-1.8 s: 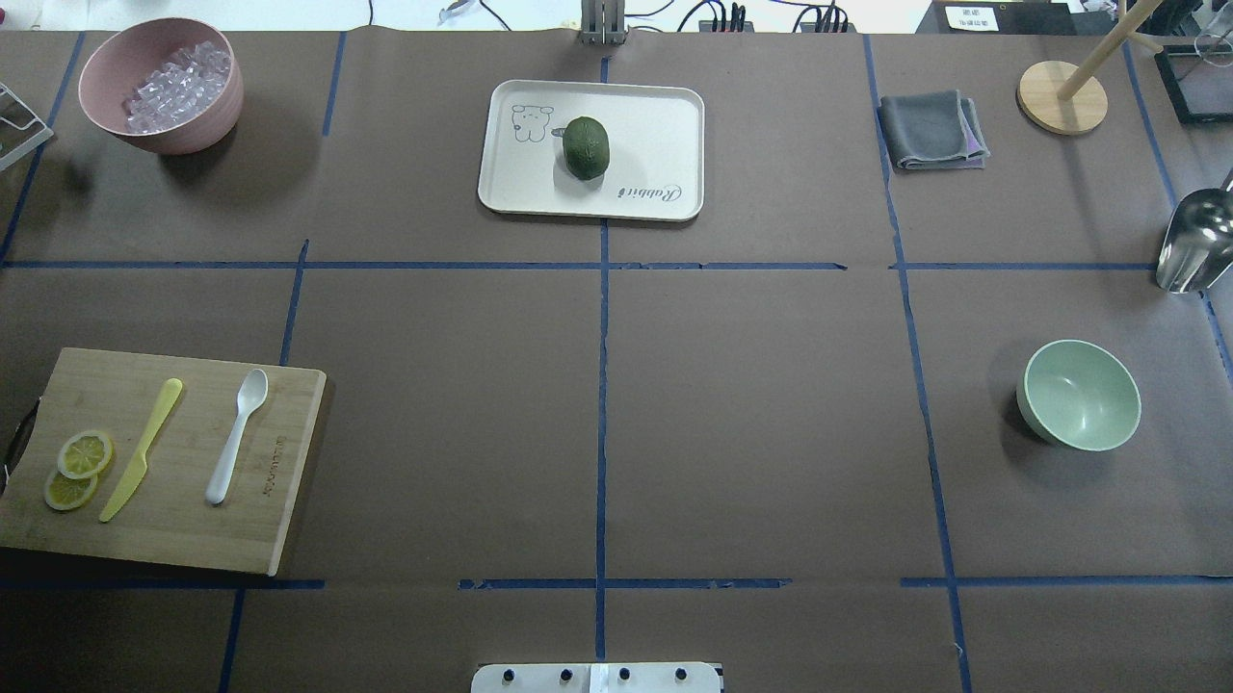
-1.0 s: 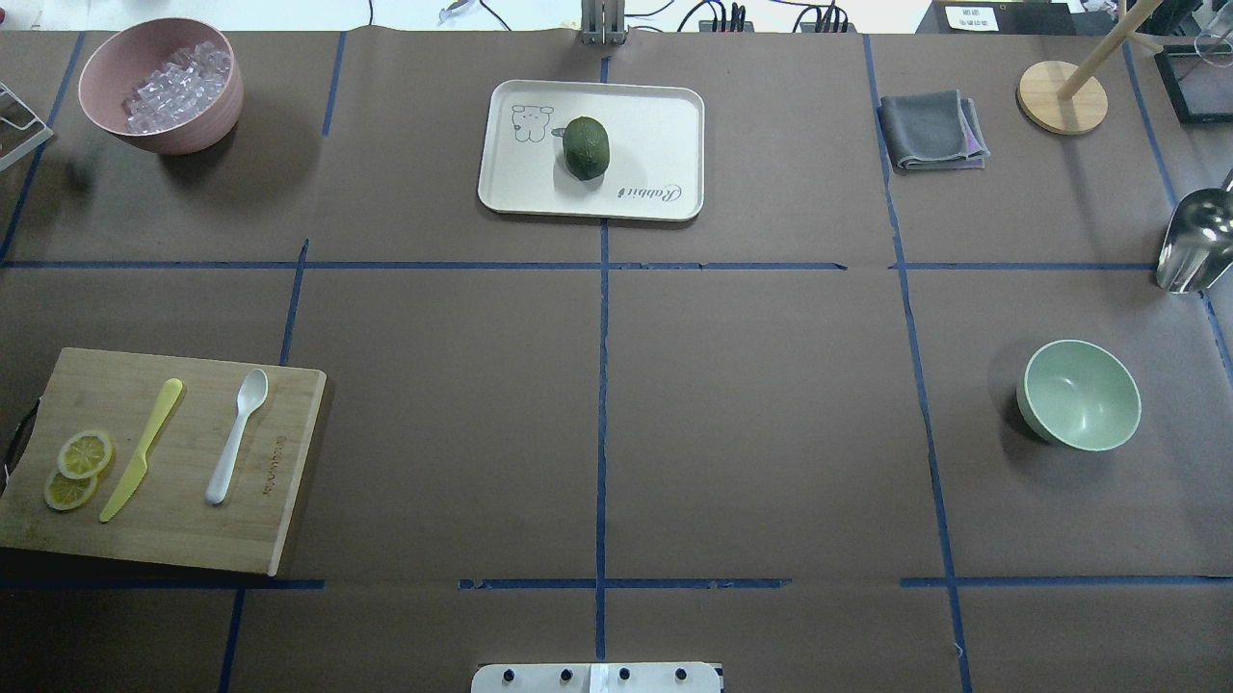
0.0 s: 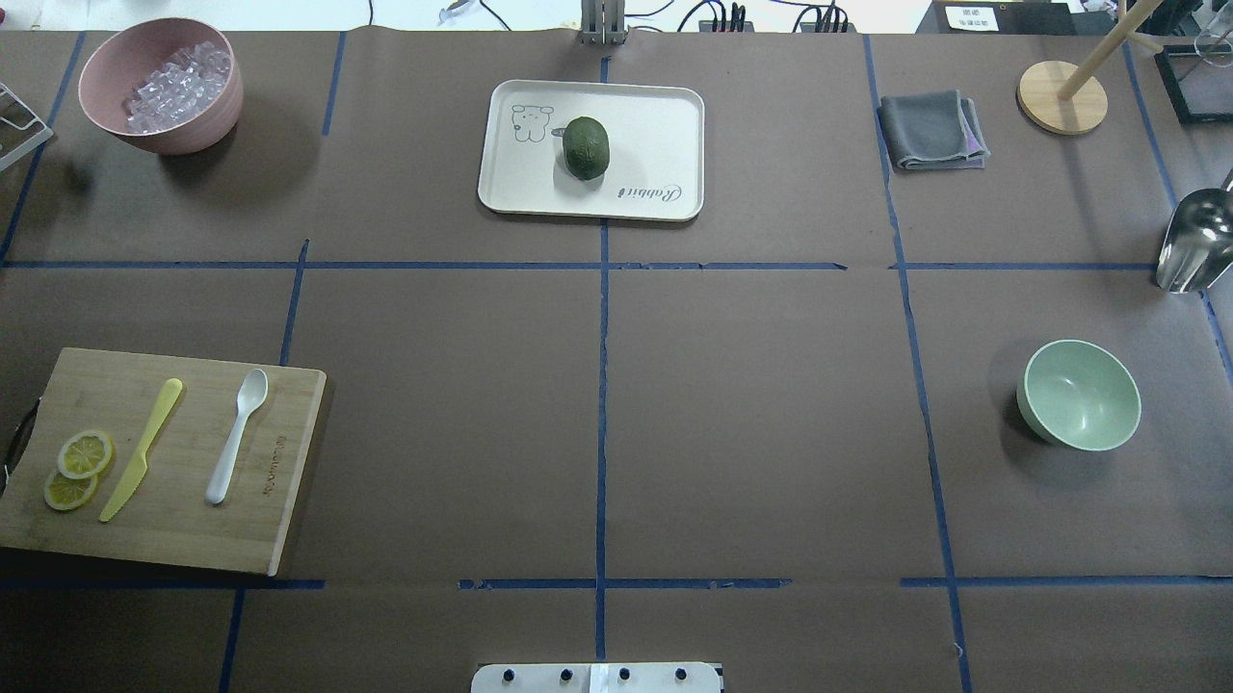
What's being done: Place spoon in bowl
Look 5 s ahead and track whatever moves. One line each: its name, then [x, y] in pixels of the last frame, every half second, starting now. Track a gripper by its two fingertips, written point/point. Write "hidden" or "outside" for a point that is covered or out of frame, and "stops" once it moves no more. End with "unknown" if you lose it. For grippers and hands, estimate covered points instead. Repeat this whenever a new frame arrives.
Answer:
green bowl: [1079, 395] [1079, 395] [1079, 395] [1079, 395] [1079, 395] [1078, 395] [1066, 390] [995, 368] [878, 333] [761, 302] [616, 350]
robot's right gripper: outside outside [1194, 327]/outside [1136, 377]/[1204, 384] [1101, 388]/[1168, 394] [1085, 391]/[1142, 397] [1099, 394]/[1103, 394] [1089, 372]/[1092, 372] [1005, 316]/[1008, 317] [816, 324]/[820, 325] [667, 369]/[670, 370]

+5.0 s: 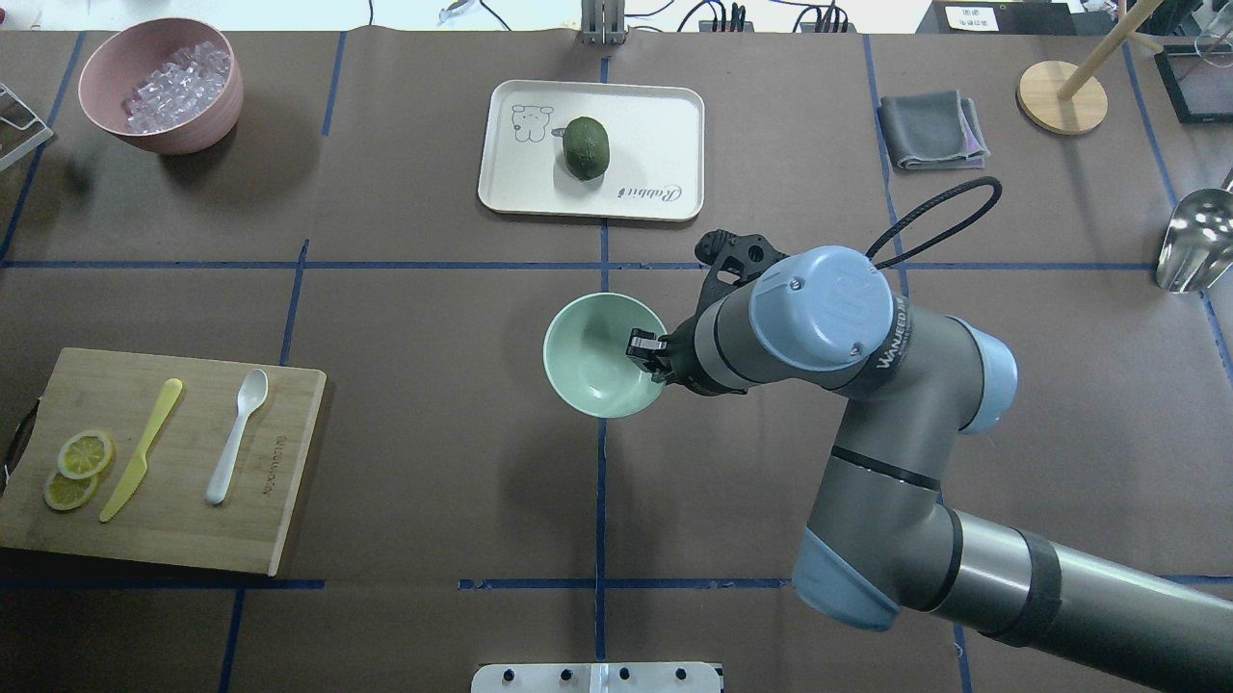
green bowl: [605, 354] [598, 369] [594, 379] [599, 383] stops
robot's left gripper: outside outside outside outside outside outside outside/[0, 274] [58, 348]/[144, 342] [173, 399]/[247, 392] [206, 436]/[278, 433] [208, 442]/[278, 440]
robot's right gripper: [663, 371]/[667, 372] [651, 385]/[654, 386] [646, 394]/[649, 395] [638, 392]/[662, 399] [617, 379]/[686, 400] [622, 366]/[695, 388] [698, 289]/[776, 309] [859, 227]/[937, 234] [1003, 198]/[1078, 197] [1023, 191]/[1098, 190] [1023, 188]/[1099, 188]

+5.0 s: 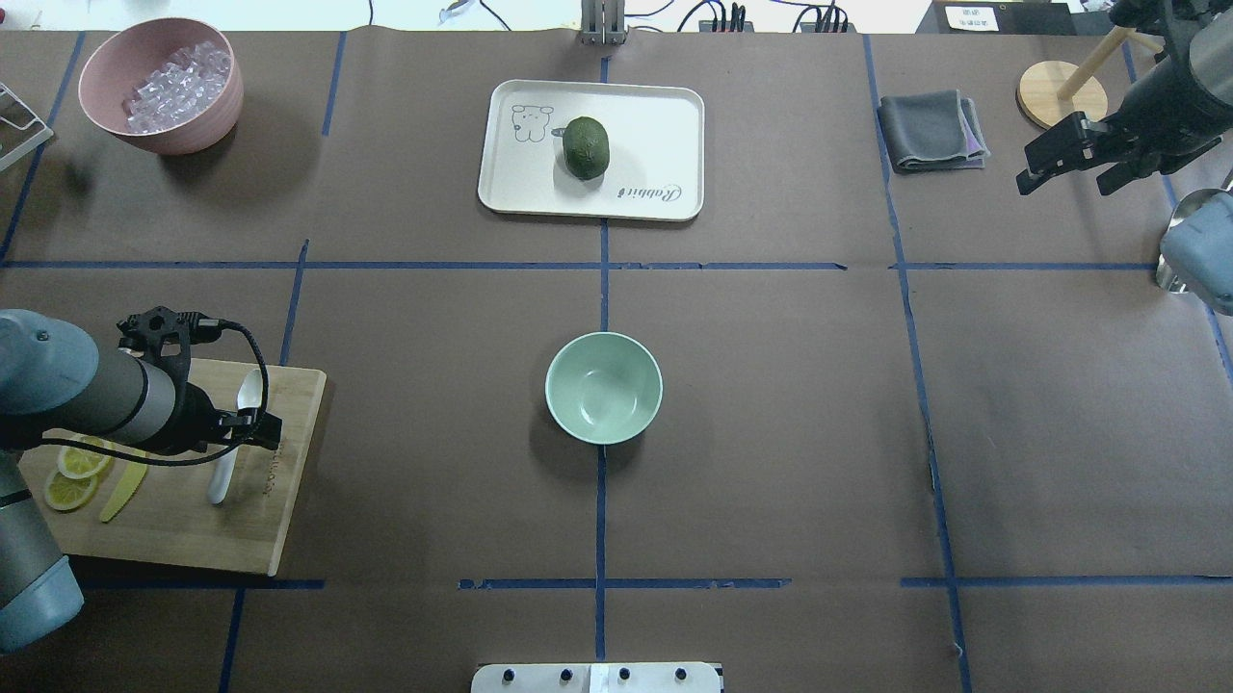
white spoon: [237, 433] [244, 433] [241, 435] [248, 430] [332, 387] [471, 364] [589, 370] [597, 377] [607, 404] [613, 416] [615, 418]
robot's left gripper: [209, 442]/[278, 440] [231, 443]/[267, 442] [239, 443]/[255, 443] [245, 438]/[259, 437] [325, 388]/[340, 387] [481, 378]/[496, 375] [591, 381]/[605, 378] [598, 384]/[612, 380] [603, 405]/[617, 402] [587, 412]/[631, 402] [532, 396]/[611, 378]
robot's right gripper: [1023, 188]/[1098, 188] [1022, 187]/[1097, 187] [1022, 187]/[1098, 187] [1022, 187]/[1098, 187] [1028, 188]/[1103, 188] [1044, 190]/[1120, 191] [1045, 190]/[1121, 190] [1044, 188]/[1120, 189] [1046, 187]/[1122, 188] [1048, 185]/[1124, 186] [1061, 182]/[1137, 181]

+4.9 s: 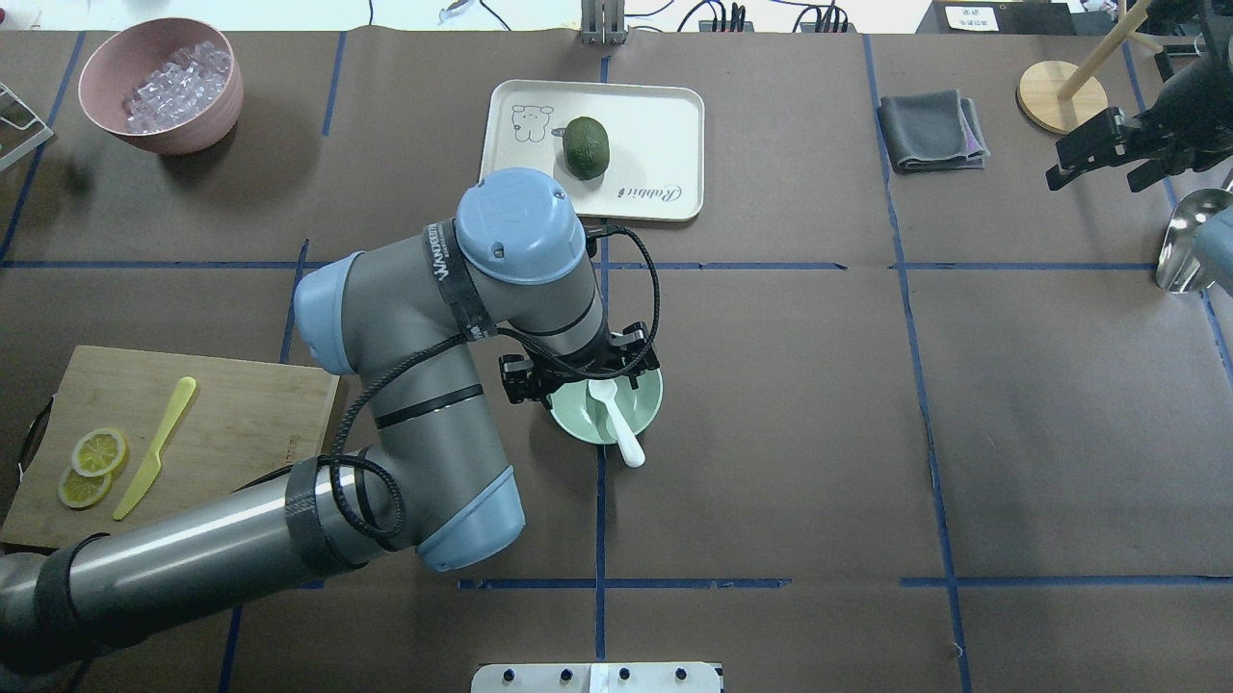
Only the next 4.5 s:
robot's left gripper: [551, 402]/[628, 384] [389, 350]/[475, 341] [198, 306]/[289, 303] [21, 243]/[113, 250] outside outside outside stops
robot's right gripper: [1054, 183]/[1130, 184] [1120, 188]/[1194, 180] outside outside outside outside outside outside outside outside

